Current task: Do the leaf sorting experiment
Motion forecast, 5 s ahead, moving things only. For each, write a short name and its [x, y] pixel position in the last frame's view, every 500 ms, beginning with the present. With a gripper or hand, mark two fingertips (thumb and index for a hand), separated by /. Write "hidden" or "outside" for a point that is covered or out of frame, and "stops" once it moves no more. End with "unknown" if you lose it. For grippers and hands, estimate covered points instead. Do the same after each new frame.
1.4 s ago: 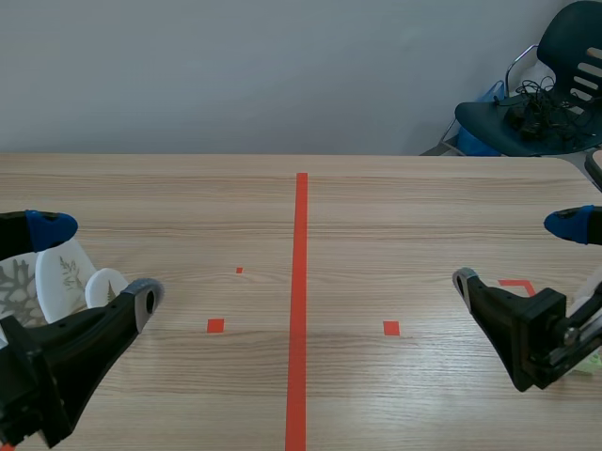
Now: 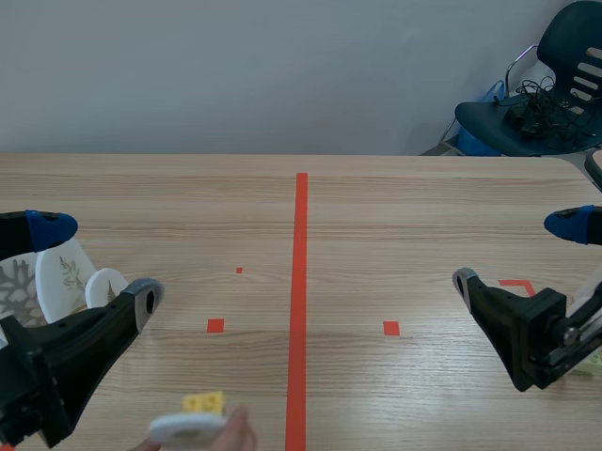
white round-leaf card on yellow block: [191, 425] [266, 351] [296, 321] [296, 321] [296, 321] [296, 321] [296, 321] [296, 321] [294, 323] [288, 297] [388, 294]
human hand: [153, 440]/[240, 410] [233, 371]/[306, 353] outside outside outside outside outside outside outside outside outside
robot's right gripper: [474, 264]/[561, 217] [474, 264]/[561, 217] [474, 264]/[561, 217] [465, 251]/[549, 204] [393, 297]/[455, 250] [329, 334]/[380, 277] [277, 322]/[328, 266] [271, 331]/[306, 288] [289, 316]/[298, 305] [289, 284]/[292, 280] [372, 231]/[376, 228]

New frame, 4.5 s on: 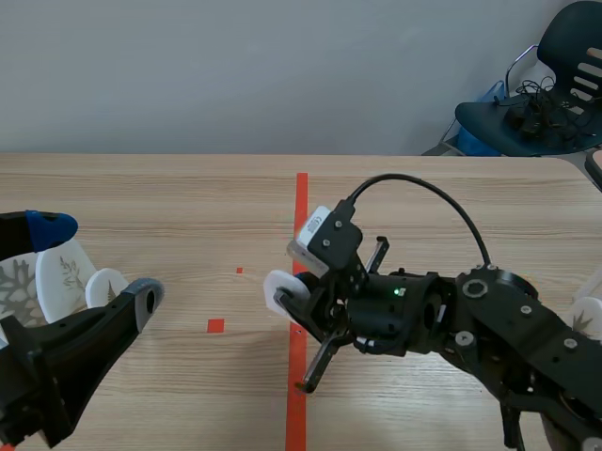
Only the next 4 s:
white round-leaf card on yellow block: [288, 297] [388, 294] [486, 302] [542, 330] [547, 350] stops
white lobed-leaf card on green block: [578, 337] hidden hidden [578, 337] [582, 338] [590, 339] stops
robot's right gripper: [289, 284]/[292, 280] [372, 231]/[376, 228] [502, 292]/[507, 290] [546, 324]/[551, 323] [546, 336]/[570, 338] [572, 226]/outside [551, 108]/outside [407, 229]/[493, 190] [380, 244]/[465, 202]

